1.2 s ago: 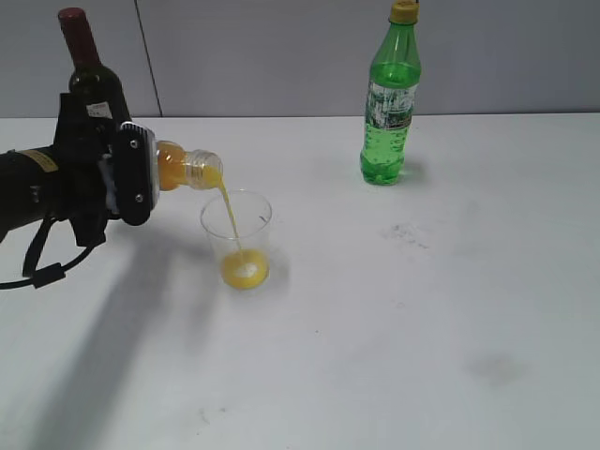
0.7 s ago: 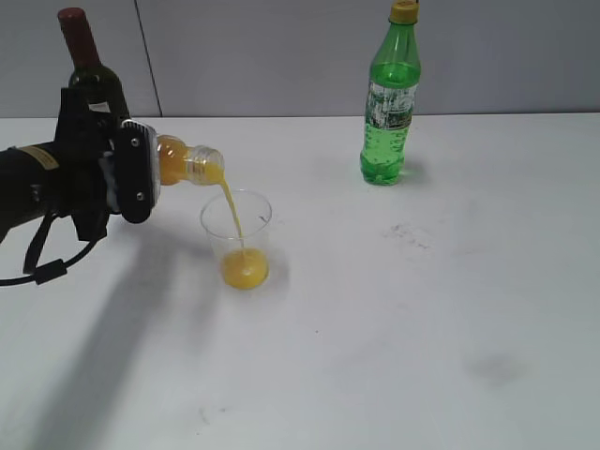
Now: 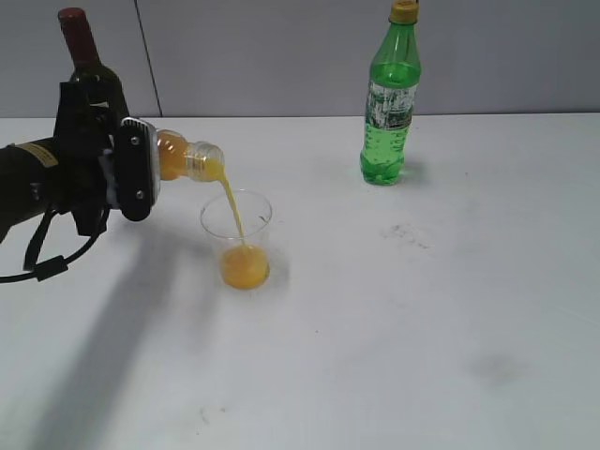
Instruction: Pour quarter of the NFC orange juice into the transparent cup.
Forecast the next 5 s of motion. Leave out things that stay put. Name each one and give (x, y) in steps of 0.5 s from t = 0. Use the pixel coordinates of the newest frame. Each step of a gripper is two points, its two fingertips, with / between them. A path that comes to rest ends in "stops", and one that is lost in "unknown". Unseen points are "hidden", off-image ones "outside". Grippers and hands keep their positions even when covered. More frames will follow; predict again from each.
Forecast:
orange juice bottle: (143, 152) (144, 149) (146, 141) (157, 107) (174, 81) (190, 95) (197, 130) stops
robot's left gripper: (135, 124)/(138, 167) (135, 122)/(137, 166) (128, 119)/(143, 162) (146, 95)/(181, 127) (165, 73)/(203, 90) (189, 122)/(222, 132) (197, 139)/(228, 149) (189, 131)/(225, 141) (159, 126)/(202, 137) (89, 121)/(141, 134) outside

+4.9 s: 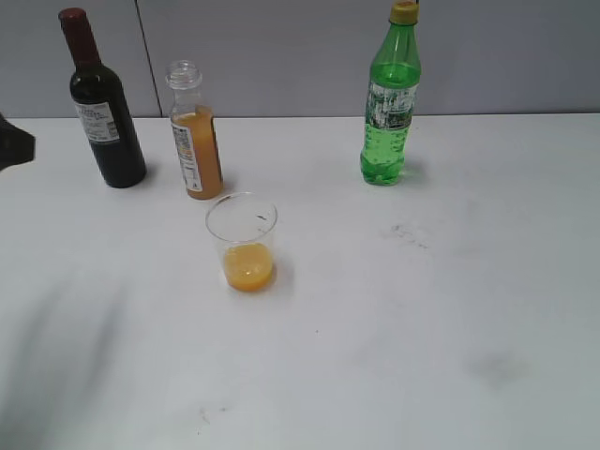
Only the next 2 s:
robot's left gripper: outside/(24, 145) outside outside stops

